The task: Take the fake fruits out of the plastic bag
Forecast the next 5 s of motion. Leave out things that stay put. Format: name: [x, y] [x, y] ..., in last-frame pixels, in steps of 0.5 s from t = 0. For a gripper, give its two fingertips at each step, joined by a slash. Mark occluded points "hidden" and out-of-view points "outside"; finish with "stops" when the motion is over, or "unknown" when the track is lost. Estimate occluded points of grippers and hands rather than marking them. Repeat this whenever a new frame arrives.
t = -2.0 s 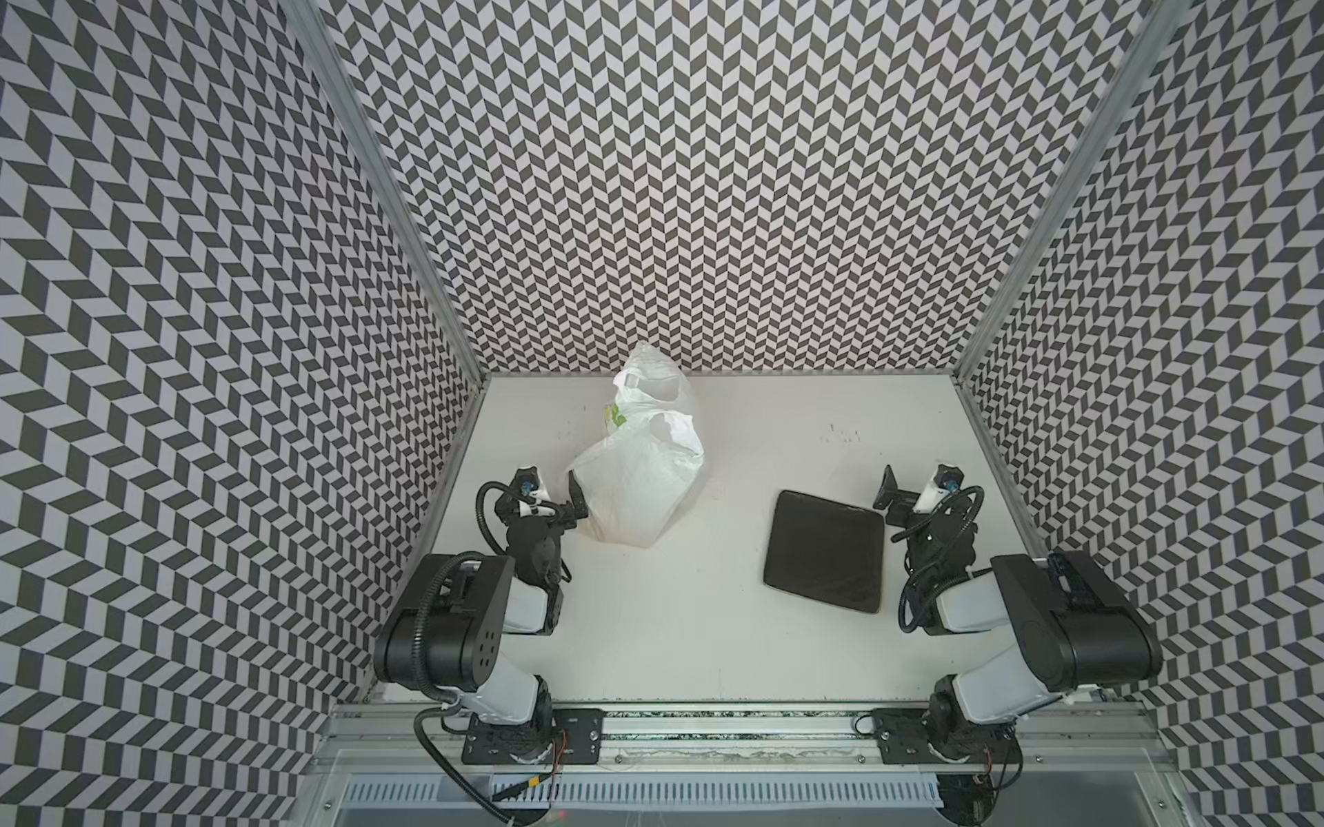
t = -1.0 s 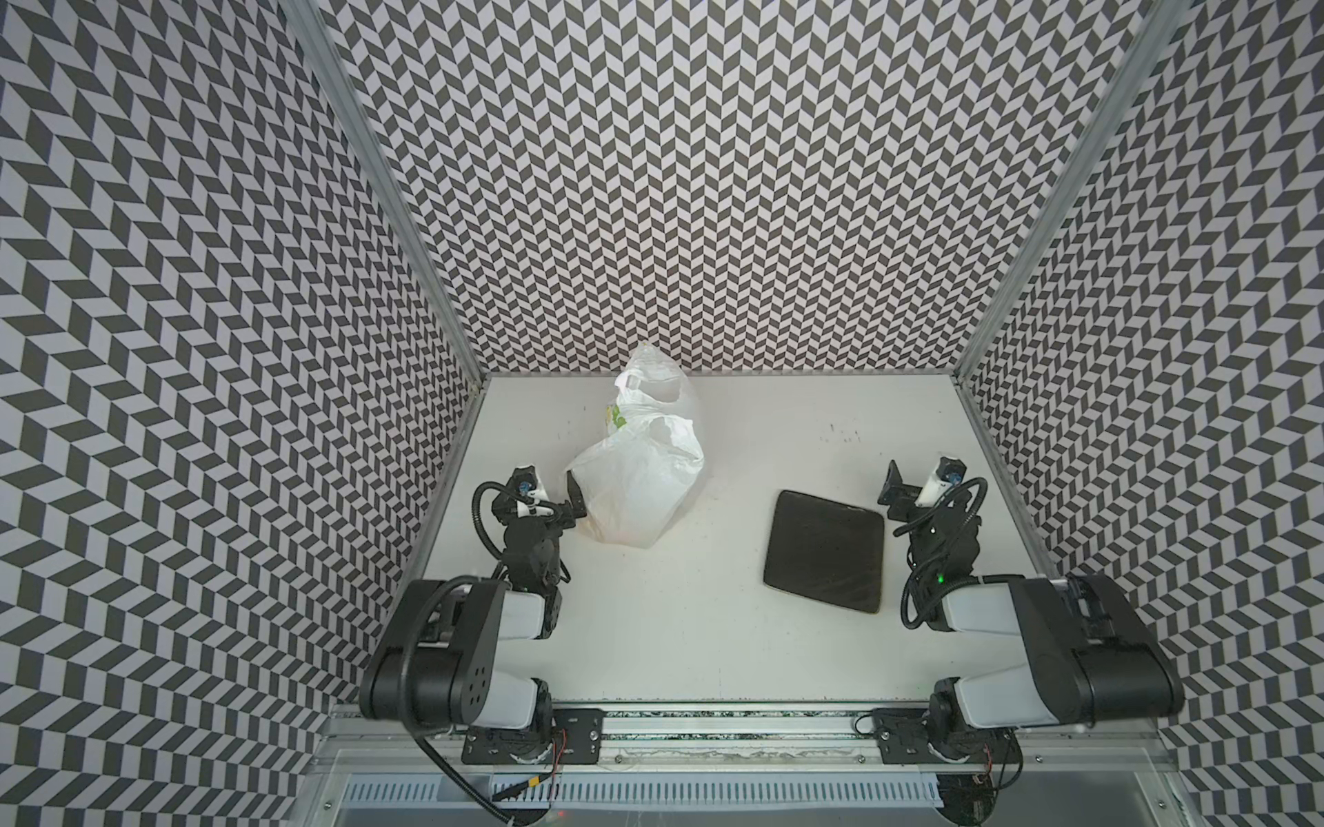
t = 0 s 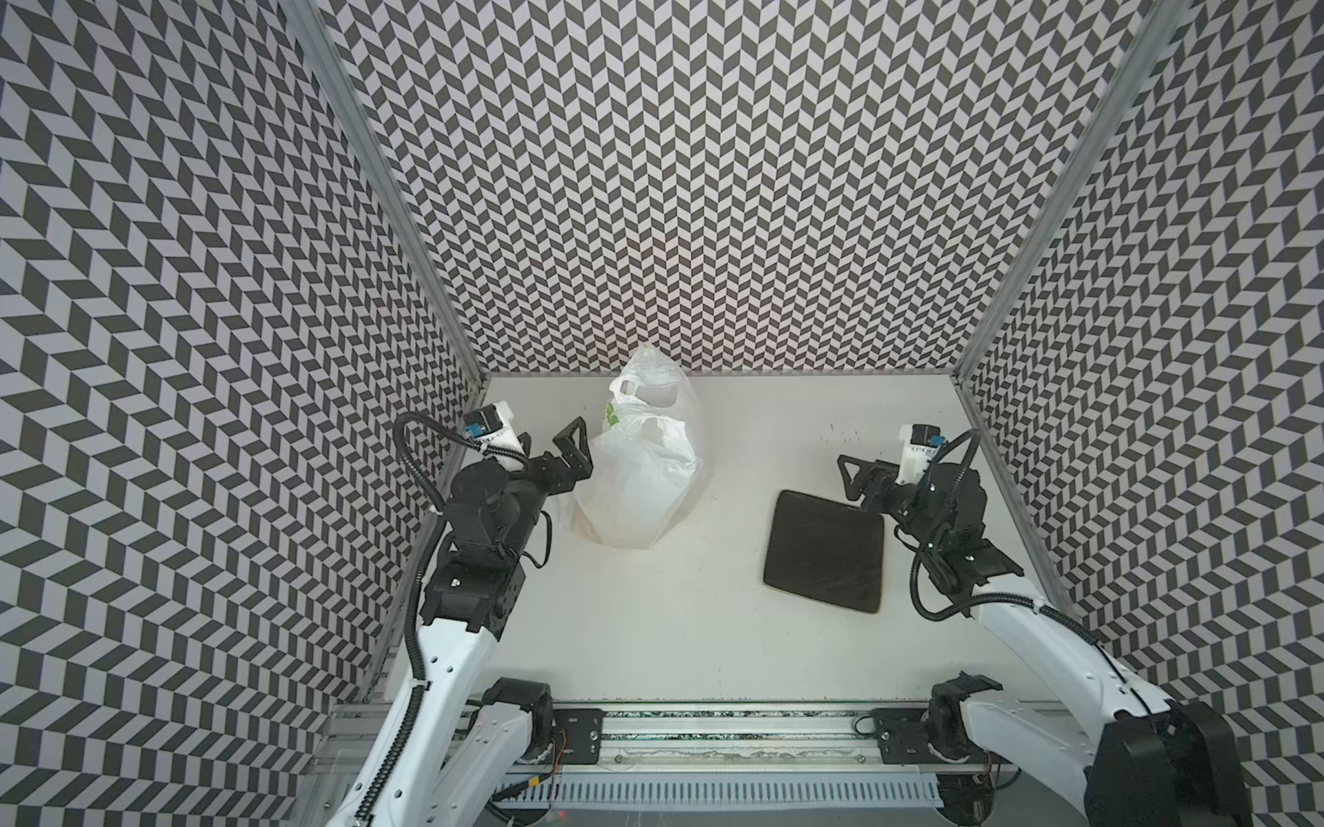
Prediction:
white plastic bag with lemon print: [639, 455] [639, 455] [639, 455] [639, 455] [641, 456] [645, 458] [647, 459] [649, 467] [666, 496] stops
small pink-red fake peach: hidden hidden hidden hidden hidden [641, 467] [648, 471] [656, 477] [676, 503] hidden hidden
robot's left gripper: [531, 434]/[582, 420] [627, 429]/[679, 428] [658, 447]/[703, 439] [665, 446]/[694, 437] [640, 460]/[641, 459] [624, 508]/[625, 507] [639, 511]/[640, 510] [637, 515]/[638, 515] [626, 544]/[627, 543] [637, 564]/[638, 563] [645, 576]/[646, 575]
robot's right gripper: [839, 459]/[871, 464] [814, 470]/[845, 471] [827, 472]/[861, 474] [828, 478]/[863, 478] [814, 466]/[848, 463] [722, 441]/[758, 418] [643, 437]/[684, 404] [671, 405]/[677, 403] [764, 490]/[767, 489] [773, 503]/[776, 503] [743, 460]/[762, 460]

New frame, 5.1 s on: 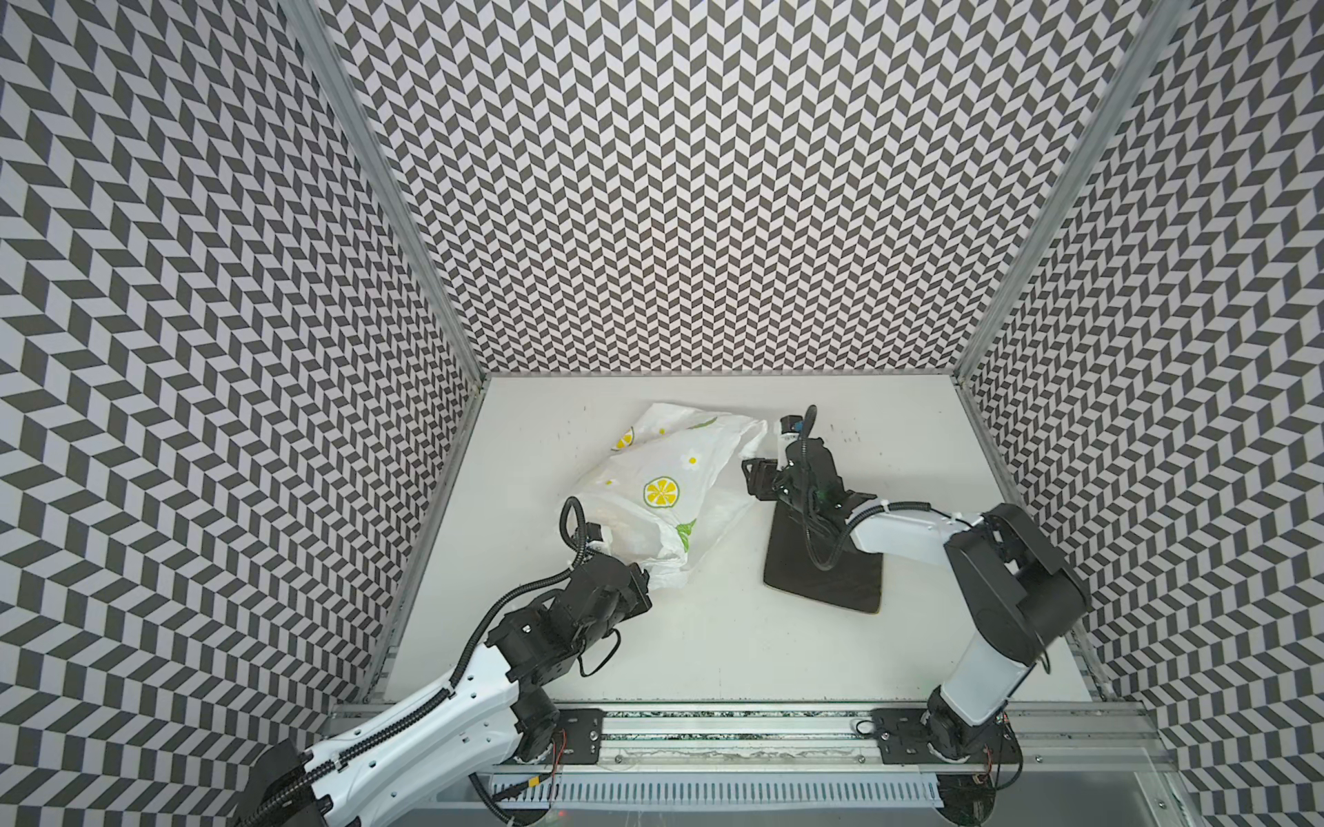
white plastic bag with lemon print: [668, 488] [671, 484] [673, 482] [674, 482] [674, 483] [674, 484] [671, 487] [673, 499] [678, 510] [684, 516] [680, 524]
robot's left gripper: [645, 575]/[646, 574] [645, 569]/[646, 568] [635, 575]/[652, 567] [619, 544]/[660, 534] [632, 498]/[690, 495] [644, 492]/[699, 515] [642, 492]/[657, 501] [643, 512]/[645, 512] [662, 528]/[663, 528] [653, 535]/[654, 535] [647, 550]/[649, 550]
robot's right gripper: [743, 463]/[770, 463] [759, 507]/[780, 503] [723, 525]/[736, 524] [709, 528]/[722, 528] [706, 527]/[718, 527] [704, 528]/[716, 528] [706, 533]/[717, 534] [701, 559]/[716, 559] [682, 528]/[700, 521] [670, 606]/[686, 596] [684, 566]/[706, 555]

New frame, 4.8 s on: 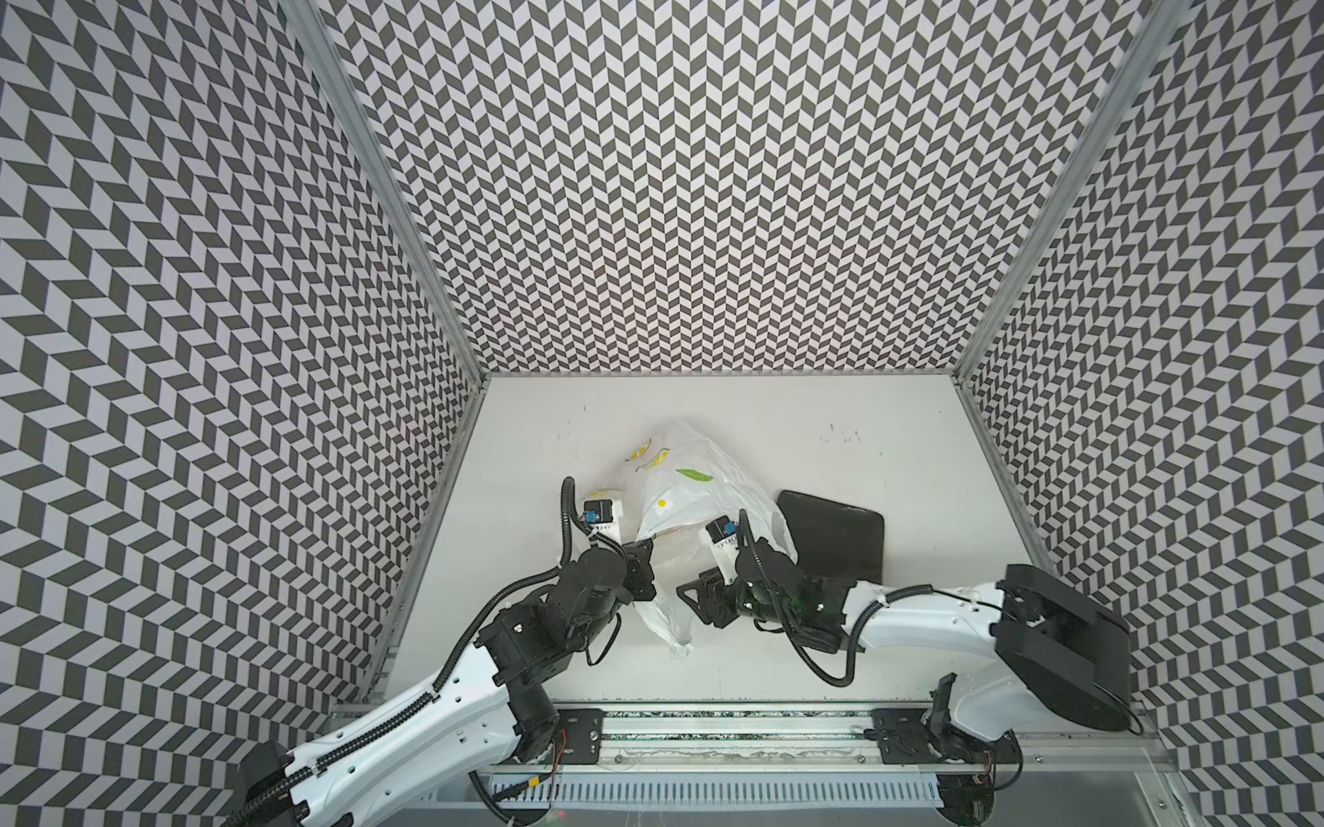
green fake pear: hidden hidden hidden hidden hidden hidden [661, 546] [700, 558] [784, 538] [836, 504] [850, 519]
robot's right gripper: [679, 590]/[700, 578] [662, 543]/[685, 536] [635, 518]/[658, 513] [637, 504]/[658, 501] [630, 505]/[648, 502] [638, 512]/[647, 510] [657, 529]/[664, 525] [697, 543]/[703, 536] [793, 516]/[799, 512] [846, 484]/[852, 486] [860, 500]/[864, 504]

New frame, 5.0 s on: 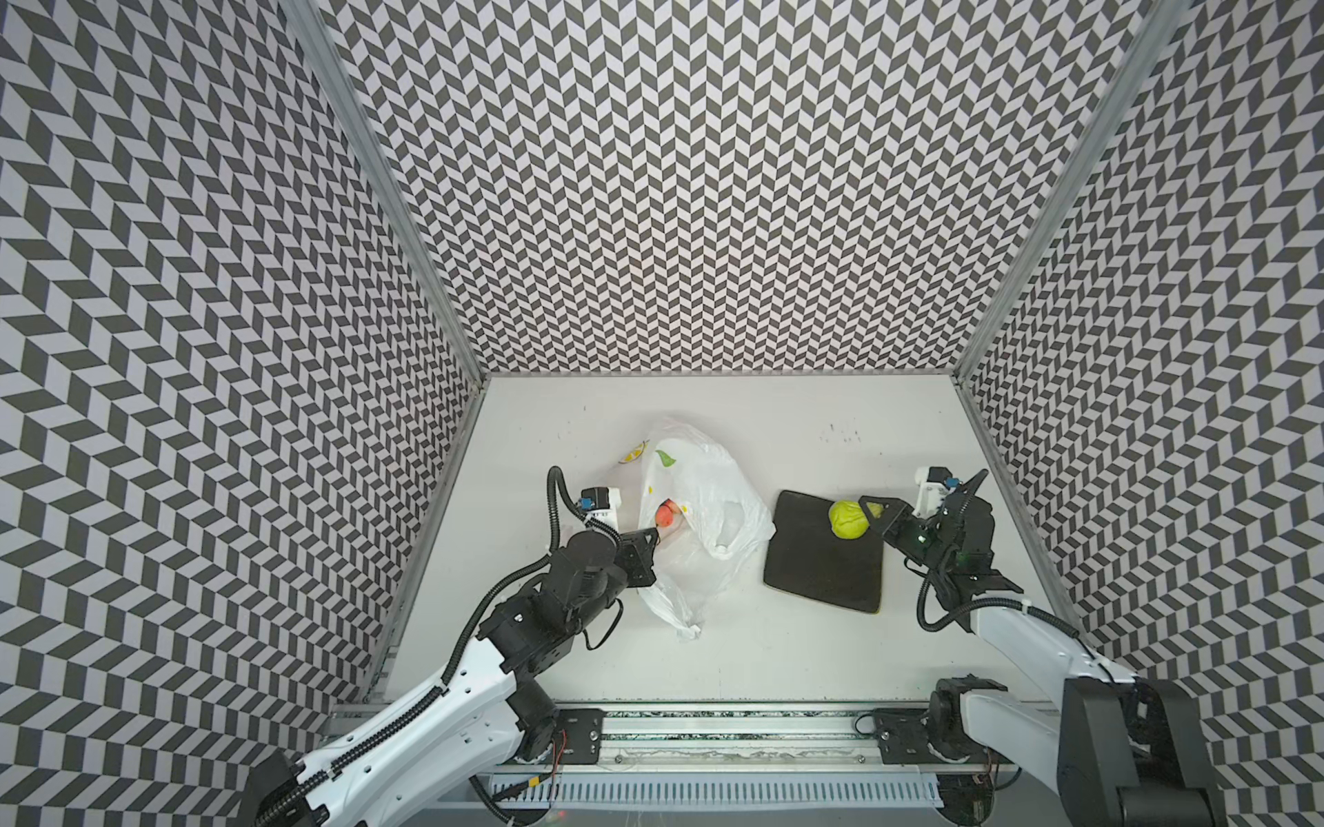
white plastic bag with lemon print: [689, 521] [689, 521] [689, 521] [689, 521] [689, 521] [676, 524] [665, 527] stops
green fake pear: [850, 519] [856, 526] [860, 528] [866, 532] [873, 538] [872, 536] [871, 535] [871, 535] hidden hidden hidden
robot's left gripper: [655, 532]/[656, 531] [656, 532]/[657, 532] [656, 534]/[657, 534] [656, 536]/[657, 536] [656, 535]/[657, 535] [653, 545]/[654, 545] [638, 562]/[639, 561] [616, 564]/[638, 556] [555, 506]/[597, 484] [548, 520]/[588, 491] [583, 500]/[583, 500]
robot's right gripper: [860, 500]/[864, 504] [858, 513]/[861, 518] [872, 511]/[880, 521] [880, 501]/[903, 525] [881, 495]/[909, 511] [706, 545]/[725, 535] [656, 535]/[679, 529] [640, 533]/[665, 527] [631, 527]/[658, 522] stops

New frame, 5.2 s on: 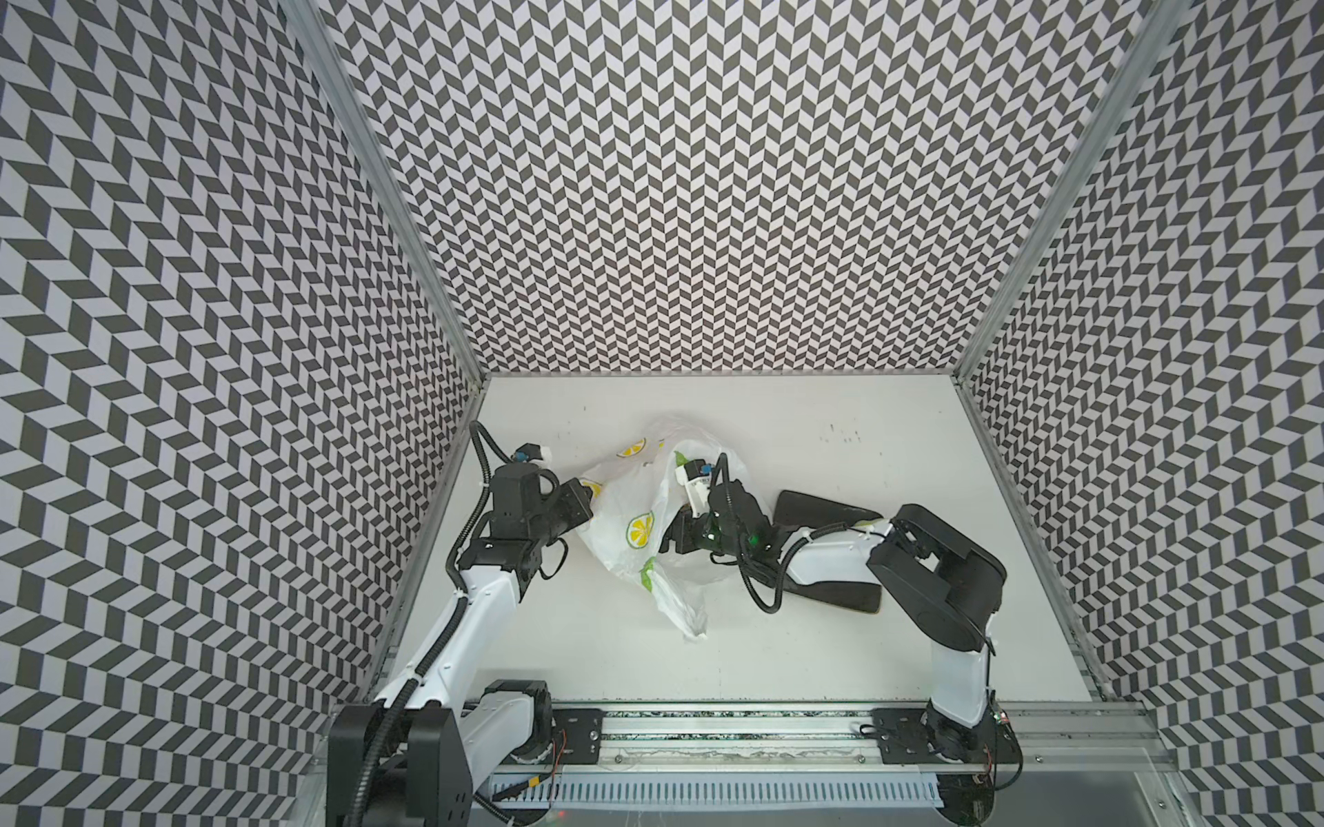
yellow fake lemon with leaves: hidden hidden hidden hidden hidden [693, 525] [712, 534] [754, 537] [814, 515] [797, 504] [791, 506]
small pink-red fake peach: hidden hidden hidden hidden hidden [683, 533] [721, 514] [766, 518] [836, 510] hidden hidden
robot's left gripper: [591, 491]/[592, 491] [610, 494]/[611, 494] [614, 513]/[615, 513] [612, 509]/[613, 509] [601, 509]/[602, 508] [598, 507]/[599, 507] [598, 504]/[599, 504] [590, 502]/[591, 502] [568, 500]/[569, 499] [559, 506]/[560, 506] [562, 508]/[563, 508]
robot's right gripper: [637, 523]/[668, 516] [649, 516]/[681, 510] [625, 534]/[661, 522] [652, 524]/[682, 515] [684, 538]/[709, 528] [684, 541]/[706, 531] [712, 554]/[732, 543] [752, 562]/[769, 553] [814, 529]/[834, 532] [784, 515]/[804, 521] [786, 518]/[808, 525]

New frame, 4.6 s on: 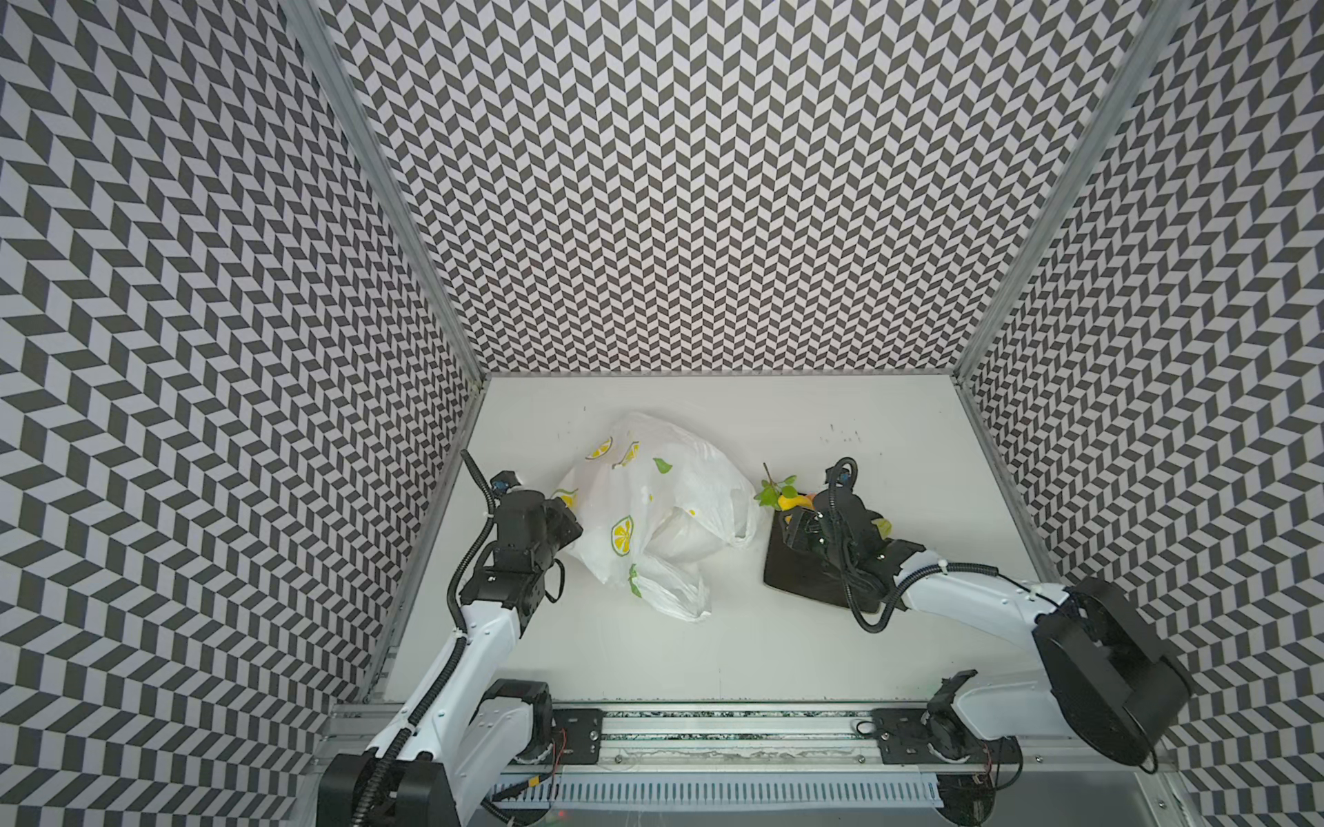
robot's left gripper: [560, 508]/[561, 508] [562, 508]/[563, 508] [563, 509]/[564, 508] [567, 511]/[568, 510] [570, 512]/[571, 512] [550, 507]/[585, 487] [579, 512]/[629, 498] [613, 566]/[661, 558] [622, 588]/[661, 581] [635, 589]/[637, 589] [618, 596]/[620, 595]
robot's right gripper: [783, 516]/[804, 522] [784, 517]/[806, 524] [776, 507]/[815, 520] [790, 469]/[815, 469] [687, 533]/[703, 524] [642, 566]/[664, 549] [642, 580]/[664, 563] [639, 578]/[661, 563] [636, 575]/[657, 561] [637, 572]/[659, 559] [640, 514]/[665, 511]

